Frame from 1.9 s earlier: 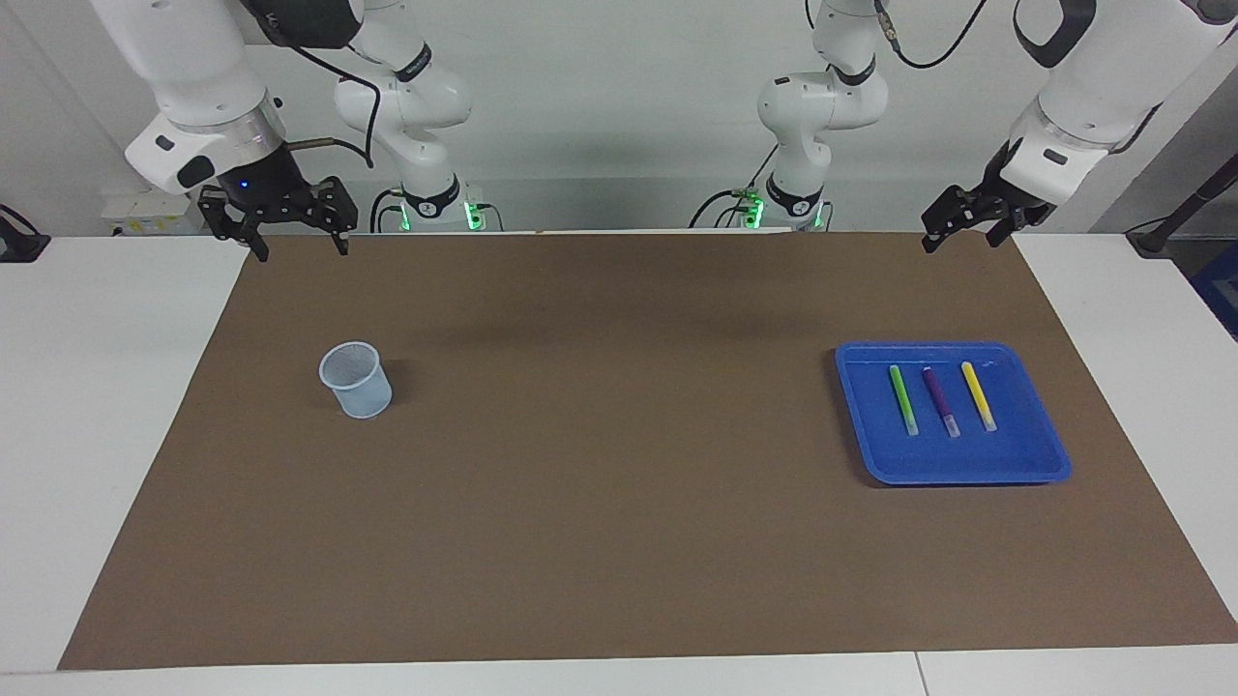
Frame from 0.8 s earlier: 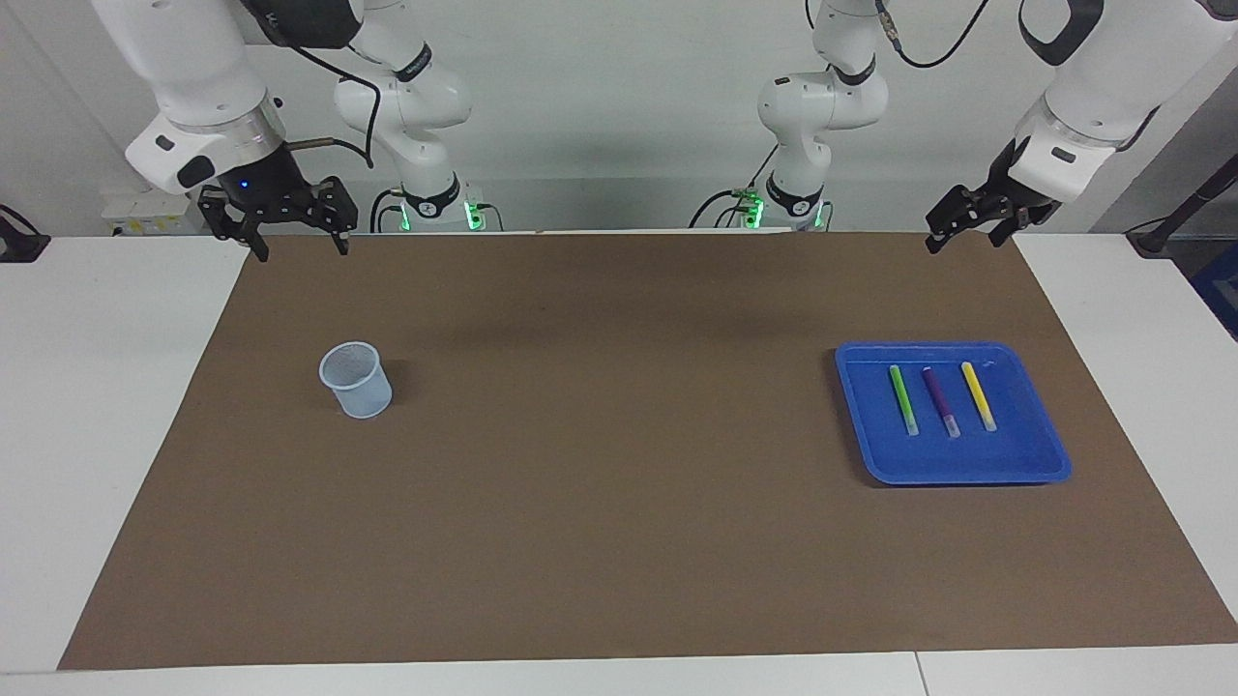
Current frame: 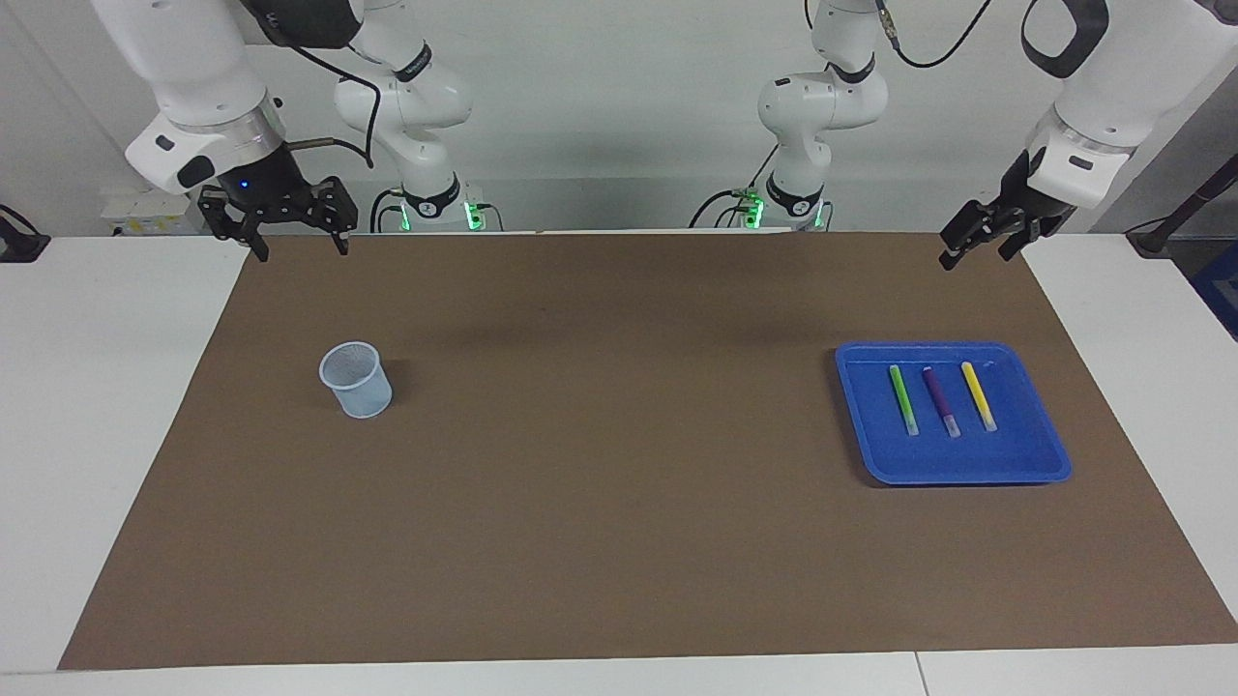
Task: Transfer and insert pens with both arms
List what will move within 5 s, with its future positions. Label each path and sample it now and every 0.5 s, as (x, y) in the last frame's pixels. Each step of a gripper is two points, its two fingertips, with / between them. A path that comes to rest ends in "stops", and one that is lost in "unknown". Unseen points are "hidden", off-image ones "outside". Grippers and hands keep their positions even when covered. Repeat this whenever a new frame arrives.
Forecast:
green pen: (903, 400) (903, 400) (903, 400) (903, 400) (903, 400) (903, 400) (903, 400) (903, 400) (904, 396) (913, 374) (900, 356)
robot's left gripper: (948, 263)/(1004, 254) (927, 290)/(979, 281) (910, 326)/(959, 316) (905, 364)/(953, 356) (900, 399)/(948, 392) (893, 422)/(937, 415) (901, 428)/(926, 425) (911, 429)/(919, 427) (908, 426)/(917, 424) (922, 404)/(930, 402) (914, 383)/(921, 380)

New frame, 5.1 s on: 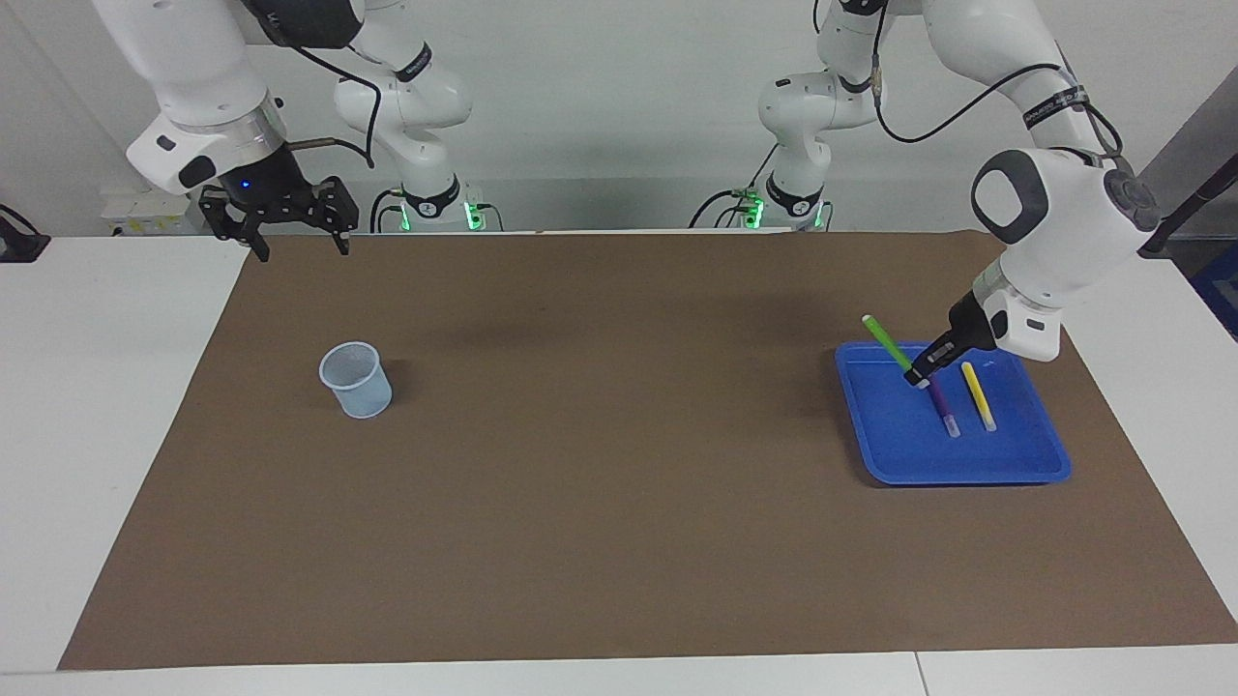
green pen: (896, 352) (879, 344) (834, 339) (784, 329) (769, 317) (760, 312) (754, 308) (751, 309) (747, 312) (661, 333) (504, 326)
robot's left gripper: (912, 381)/(918, 377) (904, 371)/(905, 365) (861, 364)/(859, 356) (796, 352)/(794, 344) (789, 341)/(786, 333) (782, 336)/(779, 329) (775, 330)/(772, 323) (776, 330)/(773, 322) (774, 331)/(771, 322) (785, 336)/(767, 299) (785, 330)/(782, 298)
robot's right gripper: (268, 256)/(343, 250) (366, 270)/(435, 251) (500, 263)/(560, 247) (583, 258)/(635, 248) (669, 287)/(716, 281) (697, 288)/(743, 280) (723, 300)/(752, 296) (735, 300)/(745, 299) (734, 302)/(743, 300) (660, 340)/(671, 337) (503, 330)/(515, 325)

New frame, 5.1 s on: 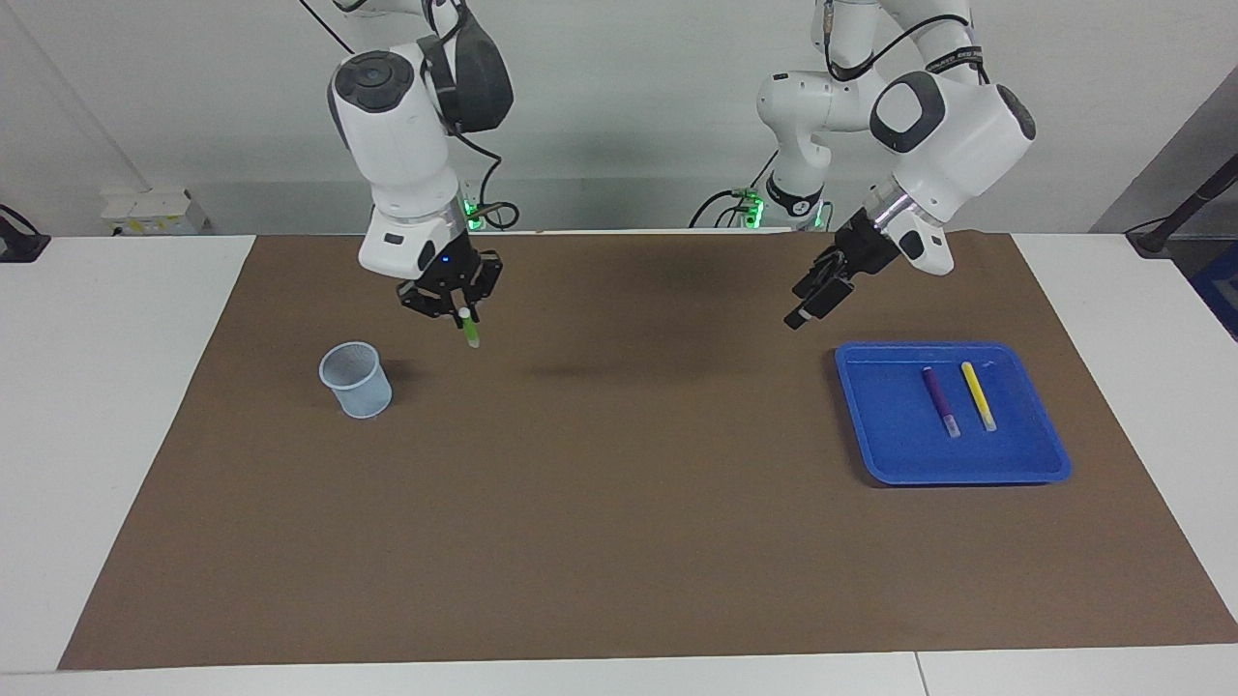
green pen: (468, 325) (366, 335) (344, 347) (354, 367) (359, 386) stops
purple pen: (942, 402) (942, 402) (942, 402) (942, 402) (942, 402) (942, 402) (942, 402) (941, 402) (939, 402) (936, 393) (906, 372)
robot's left gripper: (792, 325)/(798, 297) (841, 318)/(874, 305) (893, 322)/(938, 318) (914, 354)/(960, 351) (926, 381)/(971, 377) (923, 397)/(968, 393) (924, 406)/(965, 402) (929, 409)/(955, 407) (937, 410)/(945, 410) (937, 401)/(944, 399) (906, 382)/(911, 378)
robot's right gripper: (462, 325)/(474, 320) (349, 342)/(360, 336) (338, 342)/(348, 337) (348, 356)/(359, 350) (326, 361)/(374, 334) (353, 355)/(408, 327) (420, 343)/(475, 319) (435, 343)/(489, 318) (462, 331)/(517, 314) (490, 322)/(545, 308) (492, 322)/(547, 308)

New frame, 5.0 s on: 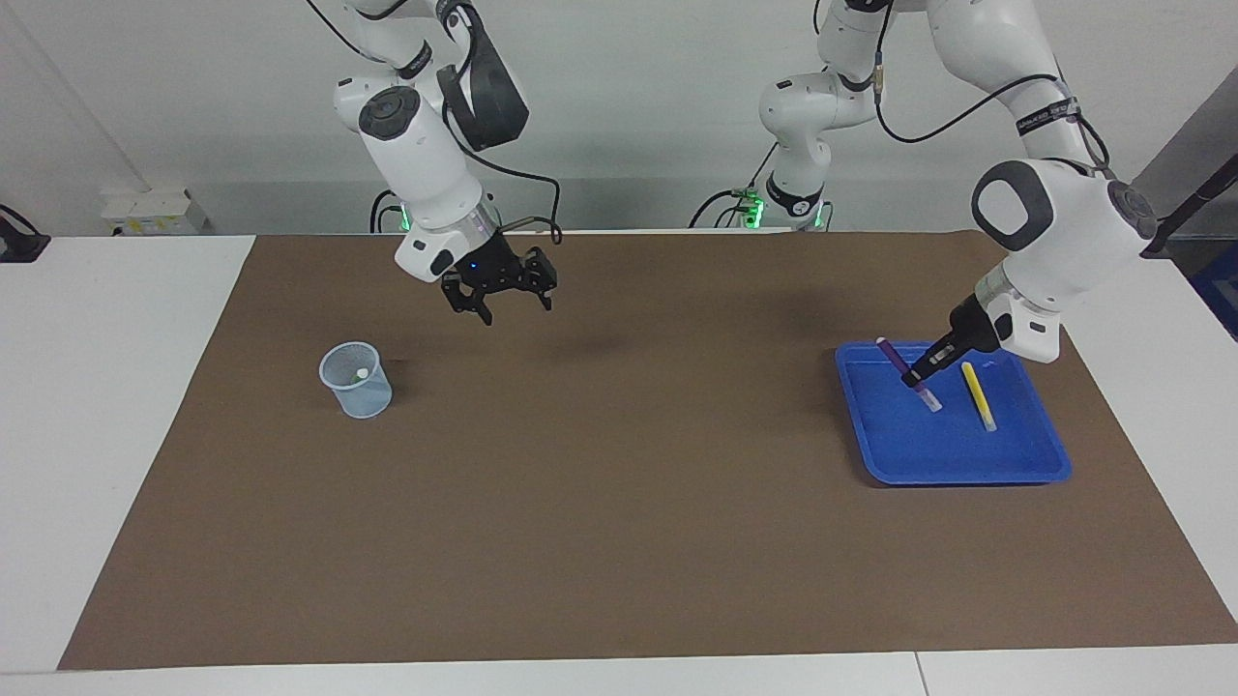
purple pen: (909, 373) (858, 358) (827, 334) (783, 314) (755, 308) (754, 305) (754, 304) (754, 304) (754, 304) (753, 304) (734, 312)
robot's left gripper: (909, 384)/(914, 380) (861, 368)/(862, 362) (831, 343)/(829, 336) (786, 325)/(783, 318) (760, 319)/(756, 313) (759, 315)/(755, 308) (759, 314)/(755, 307) (759, 314)/(755, 307) (759, 314)/(755, 307) (759, 314)/(755, 307) (775, 320)/(752, 287)
robot's right gripper: (492, 322)/(547, 308) (493, 321)/(548, 308) (546, 309)/(595, 296) (599, 286)/(643, 273) (682, 265)/(726, 248) (696, 291)/(742, 276) (715, 294)/(750, 281) (733, 299)/(758, 290) (736, 303)/(750, 298) (738, 303)/(747, 299) (721, 312)/(731, 309)

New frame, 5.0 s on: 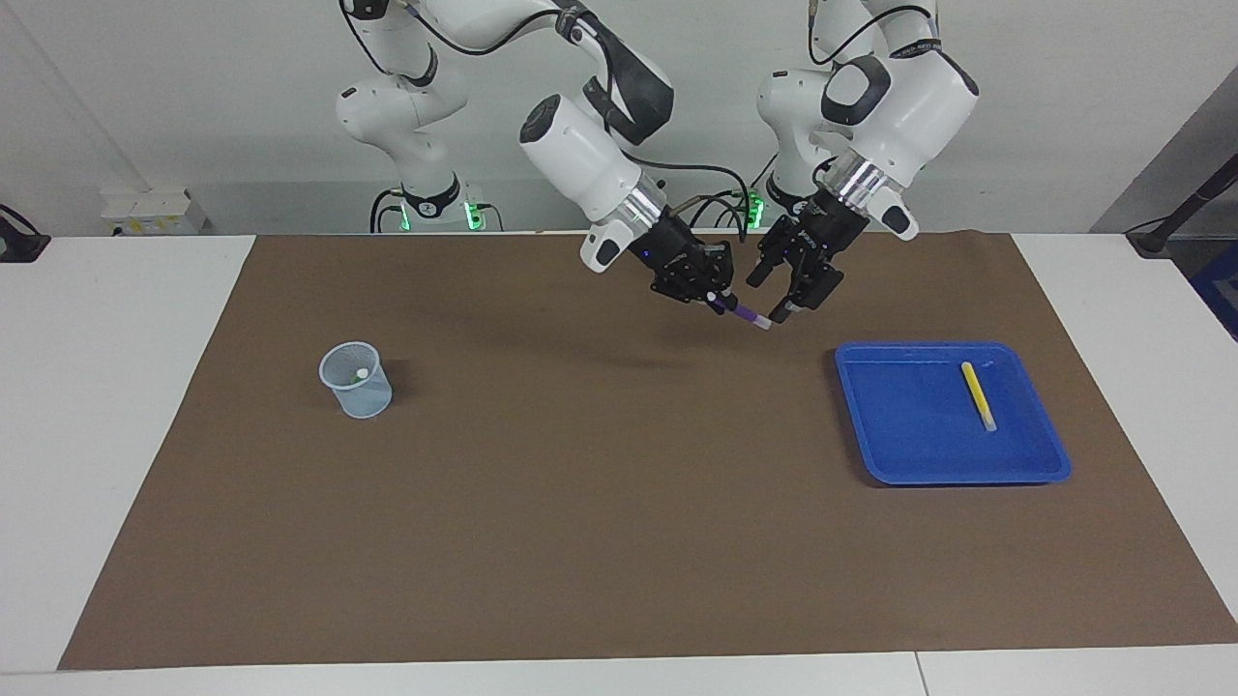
purple pen: (741, 311) (645, 329) (507, 333) (379, 338) (336, 351) (345, 366) (357, 379) stops
yellow pen: (979, 396) (979, 396) (979, 396) (979, 396) (979, 396) (979, 396) (979, 396) (980, 396) (987, 394) (977, 394) (951, 383)
robot's left gripper: (774, 320)/(752, 289) (810, 312)/(805, 284) (863, 297)/(893, 283) (922, 302)/(967, 295) (941, 343)/(990, 339) (960, 377)/(1013, 379) (962, 398)/(1012, 400) (969, 407)/(1004, 408) (985, 410)/(996, 410) (964, 407)/(975, 407) (946, 389)/(954, 385)
robot's right gripper: (725, 310)/(735, 307) (637, 335)/(647, 331) (492, 332)/(503, 327) (359, 327)/(369, 321) (332, 357)/(342, 350) (342, 358)/(351, 352) (339, 367)/(380, 340) (388, 361)/(441, 330) (422, 353)/(475, 326) (445, 345)/(499, 323) (452, 343)/(506, 322)

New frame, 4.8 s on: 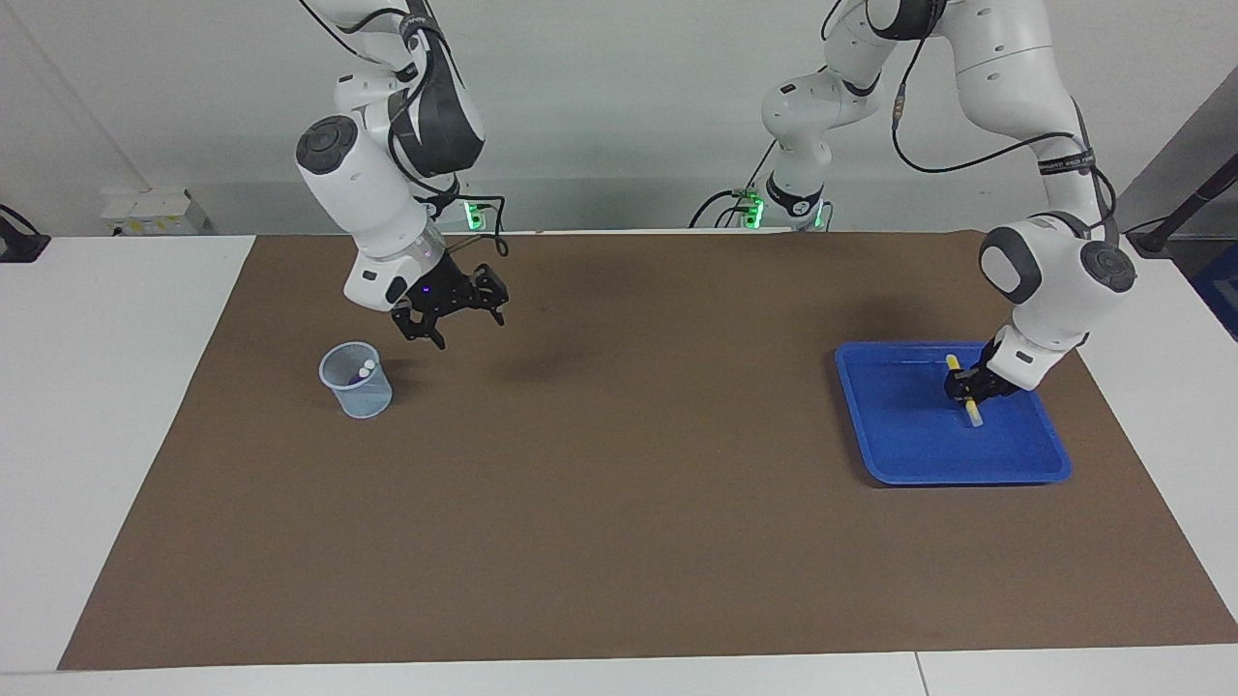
yellow pen: (963, 391) (929, 370) (851, 347) (784, 315) (744, 299) (735, 290) (731, 284) (731, 282) (731, 282) (731, 282) (716, 293)
robot's left gripper: (956, 393)/(967, 391) (923, 387)/(926, 380) (859, 367)/(857, 358) (795, 332)/(790, 323) (744, 313)/(739, 303) (739, 304)/(734, 295) (740, 301)/(735, 292) (741, 300)/(735, 291) (740, 300)/(735, 291) (739, 300)/(734, 291) (754, 302)/(733, 270)
robot's right gripper: (447, 344)/(502, 323) (457, 340)/(511, 321) (463, 340)/(516, 320) (552, 315)/(600, 297) (628, 286)/(673, 269) (678, 285)/(724, 268) (693, 284)/(731, 271) (709, 281)/(729, 274) (711, 282)/(725, 277) (716, 279)/(725, 276) (709, 287)/(718, 285)

